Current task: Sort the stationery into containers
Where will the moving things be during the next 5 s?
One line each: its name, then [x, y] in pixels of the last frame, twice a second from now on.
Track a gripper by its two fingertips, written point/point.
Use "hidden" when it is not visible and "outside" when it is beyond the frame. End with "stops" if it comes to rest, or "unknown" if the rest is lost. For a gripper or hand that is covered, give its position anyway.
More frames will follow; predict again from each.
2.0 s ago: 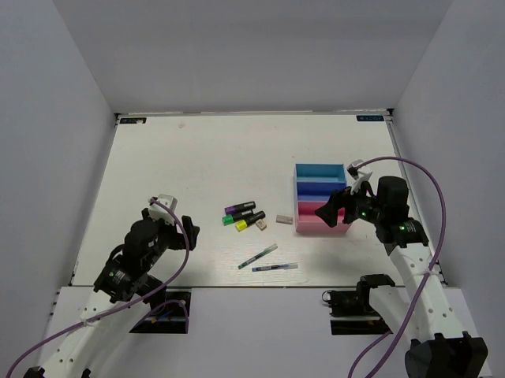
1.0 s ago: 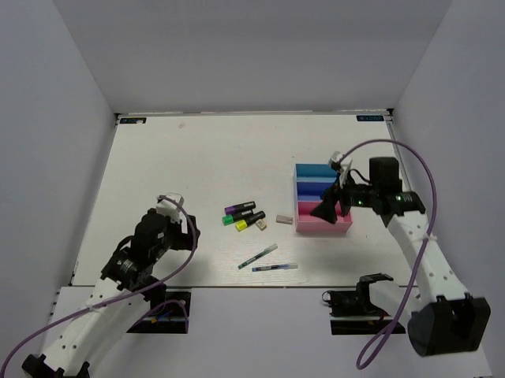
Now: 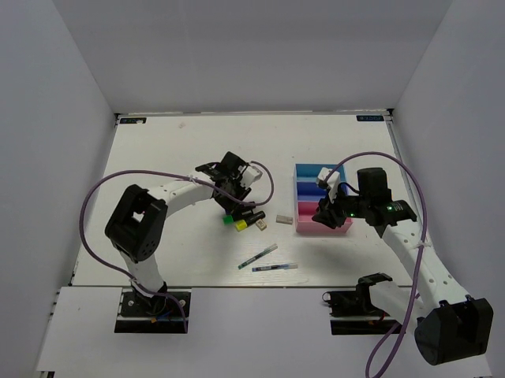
purple highlighter: [240, 207] [240, 207] [239, 206] [254, 178] [295, 154] [312, 161] [315, 159] hidden hidden hidden hidden
robot's left gripper: [229, 205]/[235, 210] [231, 204]/[239, 211] [234, 205]/[239, 209] [249, 179]/[254, 183] [299, 156]/[303, 161] [308, 161]/[312, 166] [312, 161]/[316, 166] [311, 165]/[318, 172] [276, 175]/[279, 178] [230, 218]/[233, 221] [232, 216]/[236, 220]
robot's right gripper: [312, 217]/[316, 210] [312, 218]/[316, 210] [312, 218]/[317, 210] [322, 206]/[322, 206] [337, 195]/[337, 195] [339, 193]/[339, 193] [340, 194]/[340, 194] [340, 195]/[343, 192] [326, 209]/[338, 195] [317, 219]/[323, 209] [316, 220]/[322, 210]

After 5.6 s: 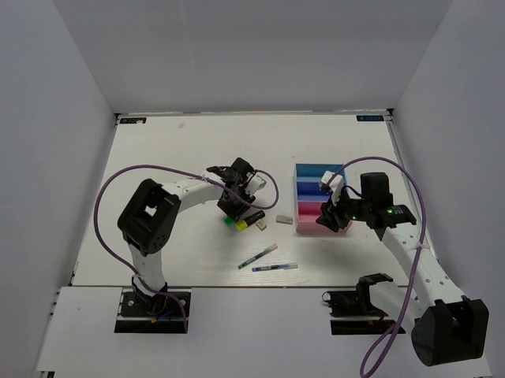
green highlighter: [238, 215] [247, 203] [280, 181] [311, 167] [315, 169] [314, 175] [313, 176] hidden hidden hidden hidden
robot's left gripper: [231, 214]/[237, 220] [232, 213]/[237, 218] [284, 173]/[288, 179] [306, 171]/[309, 177] [315, 163]/[319, 168] [312, 163]/[321, 174] [250, 172]/[264, 181] [165, 226]/[189, 227] stops
robot's right gripper: [316, 220]/[322, 210] [318, 216]/[320, 213] [328, 202]/[328, 202] [338, 194]/[338, 194] [338, 195]/[338, 195] [336, 197]/[343, 191] [315, 222]/[321, 207] [265, 220]/[258, 206] [250, 226]/[245, 215] [250, 223]/[246, 212] [249, 222]/[247, 217]

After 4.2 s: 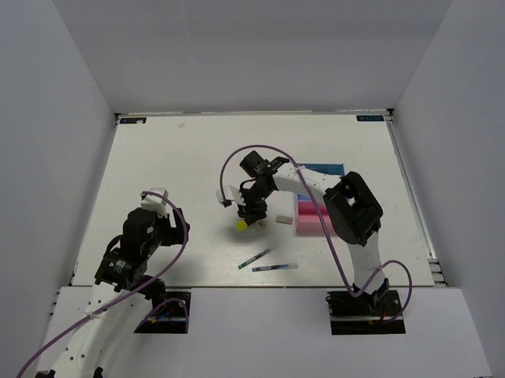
yellow highlighter: [250, 220] [250, 219] [251, 216] hidden hidden hidden [317, 175] stops
robot's left gripper: [164, 224]/[188, 225] [166, 224]/[189, 225] [166, 224]/[189, 225] [166, 224]/[189, 225] [168, 225]/[191, 226] [168, 225]/[191, 226] [171, 225]/[192, 227] [221, 241]/[225, 244] [250, 248]/[255, 254] [258, 246]/[264, 252] [261, 251]/[266, 256]
robot's right gripper: [249, 223]/[244, 211] [250, 224]/[247, 214] [249, 221]/[248, 216] [261, 183]/[261, 176] [319, 168]/[321, 161] [319, 171]/[319, 165] [318, 169]/[319, 156] [305, 183]/[313, 166] [309, 211]/[310, 208] [310, 214]/[312, 211] [312, 215]/[314, 212]

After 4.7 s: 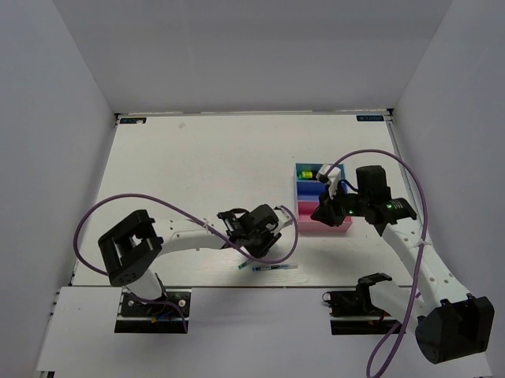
green pen: [257, 256] [259, 256] [261, 252] [269, 224] [298, 186] [320, 174] [321, 180] hidden hidden hidden hidden
robot's left gripper: [261, 248]/[266, 254] [263, 252]/[264, 253] [265, 250]/[266, 251] [272, 219]/[273, 220] [306, 184]/[306, 185] [327, 173]/[327, 175] [328, 178]/[329, 179] [321, 183]/[321, 183] [252, 149]/[269, 156] [195, 227]/[203, 229] [192, 224]/[204, 227]
robot's right gripper: [311, 216]/[313, 213] [313, 214]/[315, 211] [314, 213]/[318, 208] [324, 208]/[328, 204] [335, 201]/[341, 196] [342, 200]/[347, 195] [342, 202]/[351, 195] [343, 203]/[350, 197] [317, 234]/[321, 215] [295, 264]/[289, 247] [289, 265]/[285, 252]

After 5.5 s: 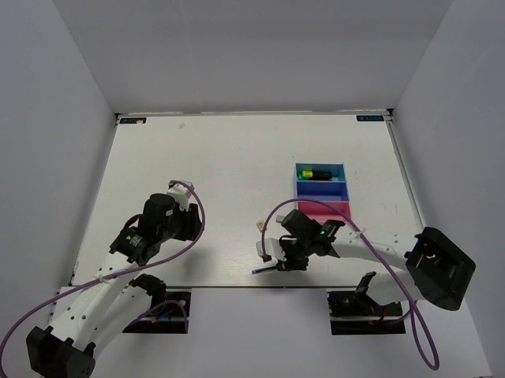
blue pen: [274, 268] [272, 266] [271, 264] [271, 262] [278, 258] hidden hidden [319, 198] stops
robot's left gripper: [191, 224]/[203, 227] [191, 224]/[202, 226] [191, 224]/[202, 226] [191, 224]/[202, 226] [191, 224]/[202, 227] [191, 225]/[202, 227] [191, 225]/[202, 227] [192, 226]/[203, 228] [205, 230]/[207, 230] [221, 227]/[221, 227] [248, 219]/[256, 217]
robot's right gripper: [286, 270]/[283, 258] [276, 265]/[276, 262] [273, 263]/[271, 257] [271, 262]/[271, 262] [282, 253]/[282, 253] [294, 205]/[294, 205] [322, 185]/[322, 185] [324, 196]/[324, 190] [324, 193]/[325, 185] [323, 186]/[323, 186] [318, 182]/[318, 182]

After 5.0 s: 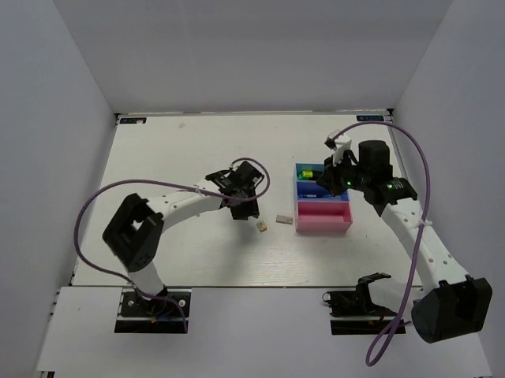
small tan eraser: [261, 225] [261, 225] [261, 225] [261, 225] hidden hidden hidden [313, 212] stops
robot's left gripper: [248, 218]/[257, 216] [260, 220]/[271, 215] [254, 226]/[265, 223] [257, 228]/[261, 226] [270, 217]/[276, 217] [306, 201]/[312, 201] [308, 208]/[316, 209] [299, 208]/[299, 208] [176, 225]/[195, 217] [176, 232]/[195, 224] [176, 231]/[195, 223]
robot's right gripper: [317, 181]/[317, 181] [326, 183]/[327, 183] [330, 182]/[331, 182] [332, 182]/[333, 182] [332, 182]/[332, 182] [334, 181]/[334, 181] [333, 183]/[338, 181] [332, 184]/[332, 184] [281, 215]/[284, 203] [276, 212]/[280, 200] [281, 220]/[284, 207]

